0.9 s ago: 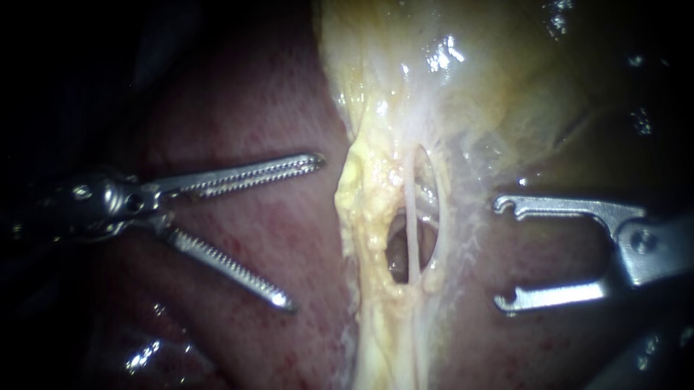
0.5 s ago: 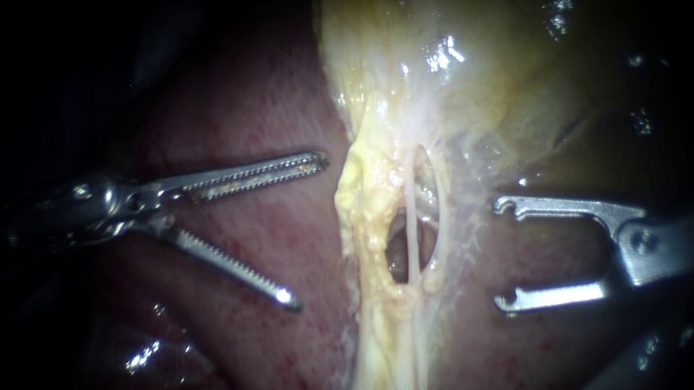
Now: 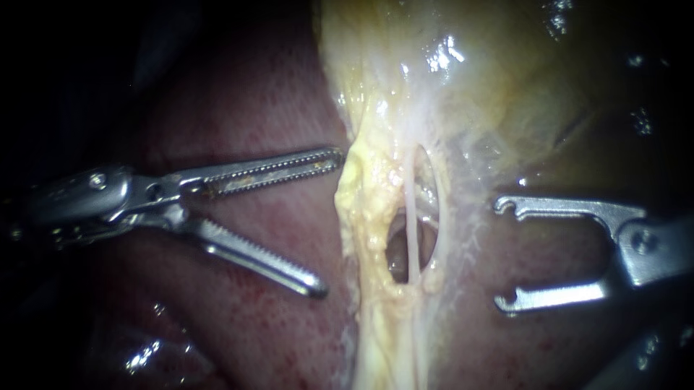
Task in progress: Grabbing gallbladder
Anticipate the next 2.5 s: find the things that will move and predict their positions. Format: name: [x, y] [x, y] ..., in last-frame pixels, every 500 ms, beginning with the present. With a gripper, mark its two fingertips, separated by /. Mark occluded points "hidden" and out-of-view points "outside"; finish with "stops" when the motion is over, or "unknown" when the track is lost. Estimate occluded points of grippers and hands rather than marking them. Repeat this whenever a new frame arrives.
left gripper: [344, 156]/[324, 291] [372, 160]/[367, 258] [381, 154]/[382, 210] [384, 151]/[388, 178] [375, 153]/[379, 170] [370, 155]/[374, 165]

